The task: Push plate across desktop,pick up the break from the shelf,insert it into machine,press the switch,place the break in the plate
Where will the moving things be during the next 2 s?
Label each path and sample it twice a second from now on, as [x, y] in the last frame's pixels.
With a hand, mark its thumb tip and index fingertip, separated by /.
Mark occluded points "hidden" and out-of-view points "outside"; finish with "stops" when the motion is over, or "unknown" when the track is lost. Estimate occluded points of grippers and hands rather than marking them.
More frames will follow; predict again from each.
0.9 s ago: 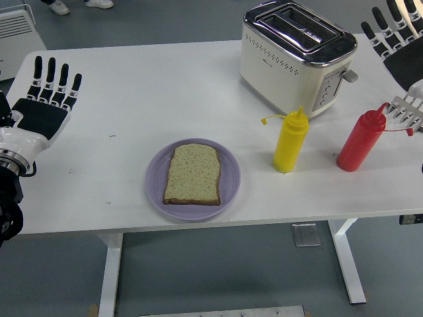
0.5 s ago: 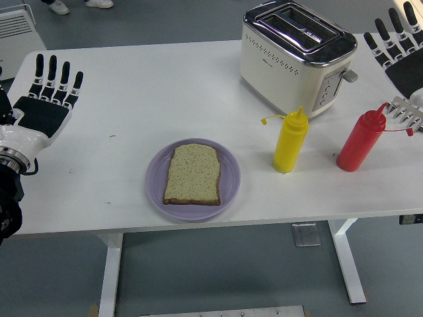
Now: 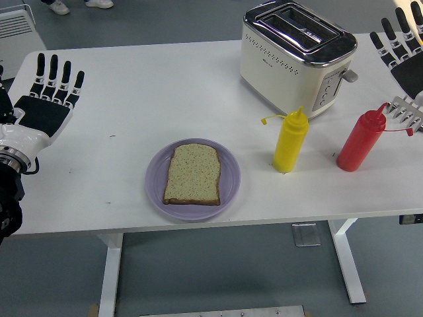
right robot hand: [422, 21]/[414, 3] [422, 24]/[417, 5] [422, 26]/[419, 7] [422, 30]/[419, 12] [422, 32]/[415, 14]

